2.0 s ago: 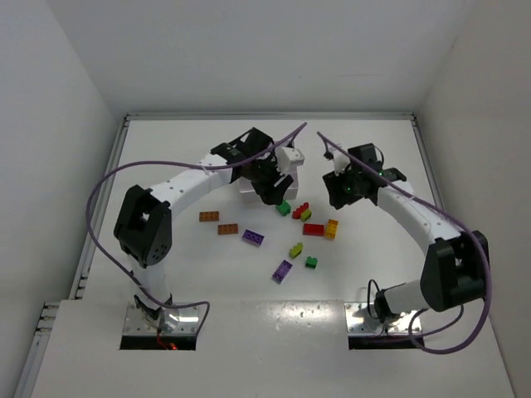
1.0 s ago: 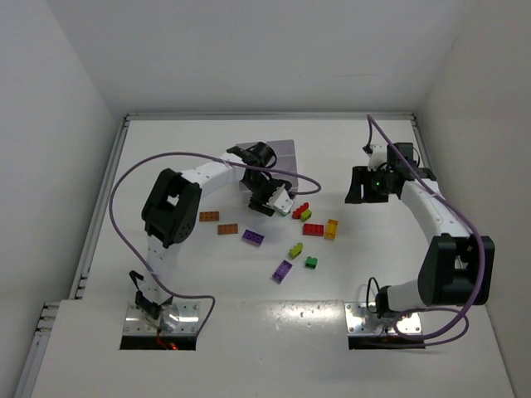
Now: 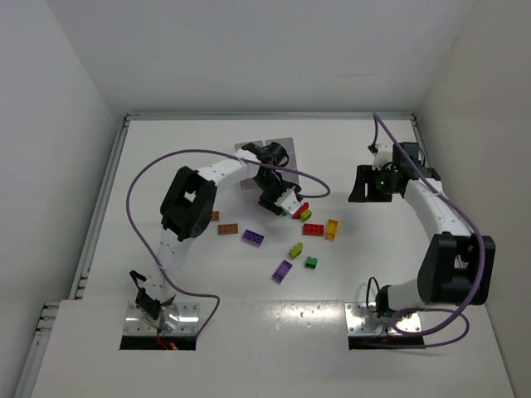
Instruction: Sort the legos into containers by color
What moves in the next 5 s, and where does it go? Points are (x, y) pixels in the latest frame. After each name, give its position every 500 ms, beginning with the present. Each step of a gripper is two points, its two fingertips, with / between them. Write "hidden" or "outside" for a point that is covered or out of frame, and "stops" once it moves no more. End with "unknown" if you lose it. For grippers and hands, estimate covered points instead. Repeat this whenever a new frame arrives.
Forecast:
green square brick: (282, 210) (279, 205) (280, 194) (287, 187) (288, 188) (274, 203) (265, 216) (271, 224) (271, 229) stops
green square brick: (283, 212) (281, 207) (283, 196) (292, 187) (294, 188) (309, 188) (328, 198) (349, 220) (345, 239) (340, 247) (340, 247)
robot's left gripper: (290, 202)/(279, 214) (279, 208)/(273, 215) (278, 191)/(278, 201) (287, 179)/(290, 188) (287, 182)/(290, 191) (285, 184)/(288, 194) (263, 211)/(266, 220) (272, 219)/(274, 227) (283, 208)/(287, 226) (277, 187)/(288, 201) (252, 157)/(268, 165)
robot's right gripper: (350, 199)/(365, 199) (348, 199)/(363, 199) (308, 188)/(317, 192) (290, 181)/(295, 189) (288, 183)/(292, 188) (291, 188)/(293, 190) (330, 210)/(336, 210) (351, 226)/(360, 225) (341, 228)/(355, 225) (315, 209)/(329, 204) (302, 214)/(318, 208)

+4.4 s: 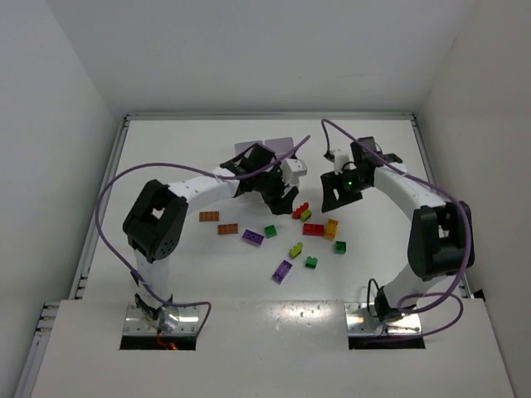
red scalloped brick: (300, 210) (299, 210) (298, 210) (298, 209) (297, 209) (298, 203) (295, 200) (292, 198) (285, 197) (281, 196) (275, 188)
robot's left gripper: (283, 194)/(291, 211) (253, 157)/(269, 166) (249, 159)/(266, 166) (250, 159)/(265, 166) (250, 160)/(265, 167) (246, 175)/(261, 184) (267, 190)/(275, 201) (277, 192)/(285, 200) (279, 196)/(286, 203) (283, 199)/(286, 202) (273, 193)/(276, 196)
robot's right gripper: (323, 210)/(337, 205) (303, 214)/(319, 208) (298, 214)/(311, 207) (298, 219)/(311, 212) (299, 220)/(308, 215) (303, 215)/(310, 212) (292, 209)/(297, 202) (294, 204)/(299, 196) (289, 204)/(293, 195) (288, 203)/(292, 194) (313, 217)/(318, 209)

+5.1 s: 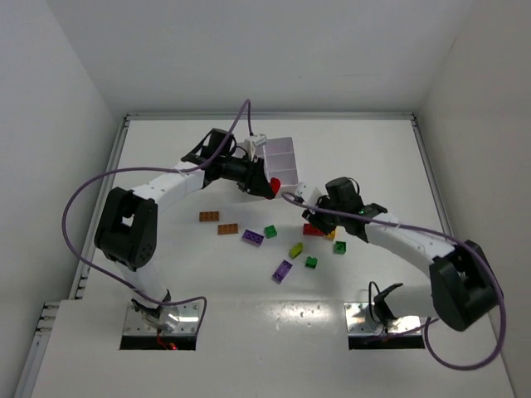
red scalloped brick: (274, 186) (271, 182) (259, 147) (257, 148) (257, 150) hidden hidden hidden hidden hidden hidden
lime green brick: hidden hidden (313, 205) (310, 198) (310, 198) (305, 195) (292, 188) (275, 187) (260, 173) (251, 170) hidden
robot's left gripper: (271, 192)/(275, 195) (267, 188)/(272, 191) (251, 138)/(259, 142) (244, 148)/(251, 153) (240, 145)/(249, 154) (241, 151)/(256, 163) (222, 136)/(249, 143) (208, 149)/(235, 151) stops
robot's right gripper: (313, 223)/(317, 215) (313, 216)/(318, 210) (312, 204)/(317, 199) (310, 200)/(316, 195) (310, 200)/(315, 195) (305, 199)/(309, 194) (291, 188)/(297, 184) (276, 188)/(282, 185) (254, 174)/(261, 171) (248, 164)/(255, 161) (245, 171)/(260, 165)

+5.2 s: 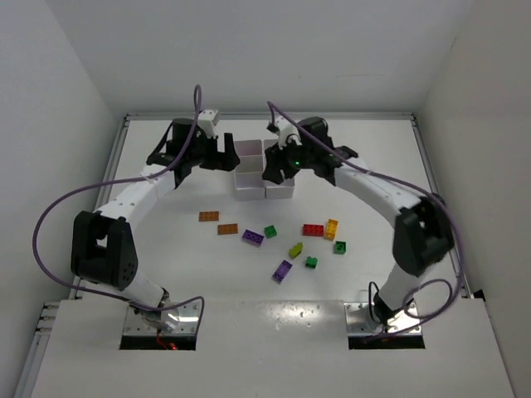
red rectangular brick: (313, 230) (313, 230) (313, 230) (313, 230) (314, 216) (322, 174) (344, 168) (350, 168) (335, 157) (298, 143) (255, 135)
lime green brick: (296, 250) (296, 250) (296, 250) (296, 250) (296, 250) (296, 250) hidden hidden hidden (257, 186) (217, 144)
robot's left gripper: (215, 156)/(239, 160) (262, 184)/(279, 202) (256, 185)/(273, 200) (252, 179)/(269, 193) (254, 185)/(270, 203) (270, 210)/(283, 229) (288, 234)/(300, 255) (293, 239)/(305, 259) (289, 239)/(292, 243) (263, 173)/(268, 175) (207, 144)/(212, 144)
robot's right gripper: (264, 176)/(274, 167) (323, 255)/(327, 241) (318, 245)/(326, 225) (314, 234)/(319, 217) (315, 233)/(317, 226) (323, 178)/(329, 174) (344, 173)/(351, 172) (349, 173)/(356, 172) (347, 173)/(354, 172) (301, 140)/(306, 136) (251, 148)/(254, 141)

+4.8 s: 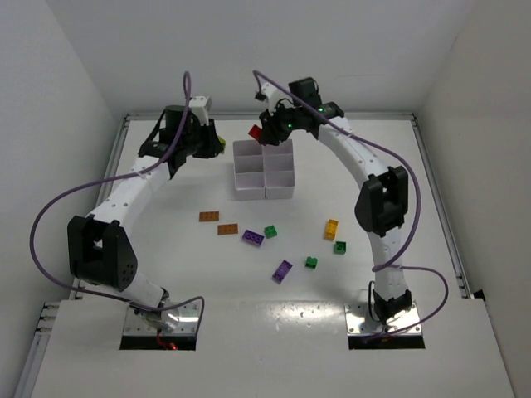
red rectangular brick: (258, 134) (249, 137) (247, 142) (244, 152) hidden hidden hidden hidden hidden hidden hidden
lime green brick: (220, 144) (212, 143) (214, 145) (219, 148) (243, 155) (251, 164) (252, 168) hidden hidden (250, 168) hidden
brown flat brick: (227, 229) (227, 229) (227, 229) (227, 229) (227, 229) (227, 229) (227, 229) (227, 229) (227, 229) (237, 221) (261, 199)
purple rectangular brick: (253, 237) (253, 237) (253, 237) (253, 237) (253, 237) (253, 237) (253, 237) (253, 237) (253, 237) (259, 240) (274, 245)
robot's left gripper: (217, 146)/(223, 147) (207, 145)/(213, 145) (210, 147)/(215, 147) (214, 149)/(219, 149) (241, 159)/(247, 160) (246, 161)/(257, 163) (231, 150)/(248, 153) (163, 167)/(184, 167) (156, 184)/(177, 184) (162, 187)/(180, 189) (201, 209)/(208, 220)
robot's right gripper: (261, 140)/(265, 134) (253, 141)/(256, 133) (253, 145)/(256, 137) (250, 153)/(255, 140) (276, 133)/(287, 119) (301, 146)/(314, 136) (289, 168)/(295, 155) (238, 217)/(237, 205) (235, 235)/(233, 221) (230, 232)/(229, 227) (263, 201)/(264, 194)

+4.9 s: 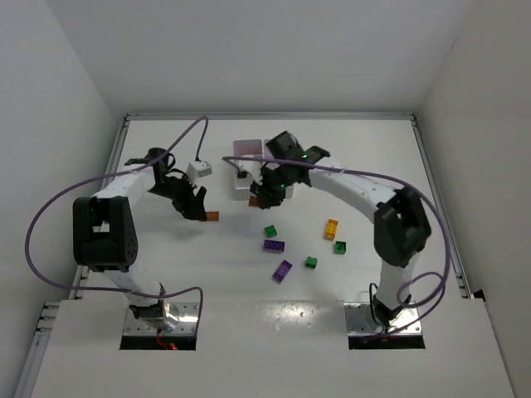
brown flat brick: (258, 202) (283, 176) (292, 171) (295, 164) (285, 162) (266, 168) (249, 173) (247, 178) (251, 181) hidden hidden
brown flat brick: (209, 216) (209, 216) hidden (209, 216) (206, 208) (202, 189) (197, 171) (197, 169) (200, 170) (214, 174) (230, 179)
robot's left gripper: (199, 208)/(207, 219) (207, 199)/(211, 214) (214, 210)/(216, 227) (217, 211)/(218, 224) (216, 211)/(217, 218) (199, 183)/(204, 189) (200, 158)/(207, 162) (200, 155)/(207, 159) (202, 156)/(209, 160) (211, 156)/(217, 159) (245, 157)/(251, 162)
robot's right gripper: (261, 206)/(261, 199) (286, 179)/(289, 173) (298, 173)/(302, 168) (299, 169)/(302, 164) (293, 162)/(296, 157) (258, 167)/(260, 162) (252, 176)/(254, 170) (251, 180)/(253, 173) (255, 181)/(256, 174) (254, 190)/(258, 175) (292, 140)/(308, 127)

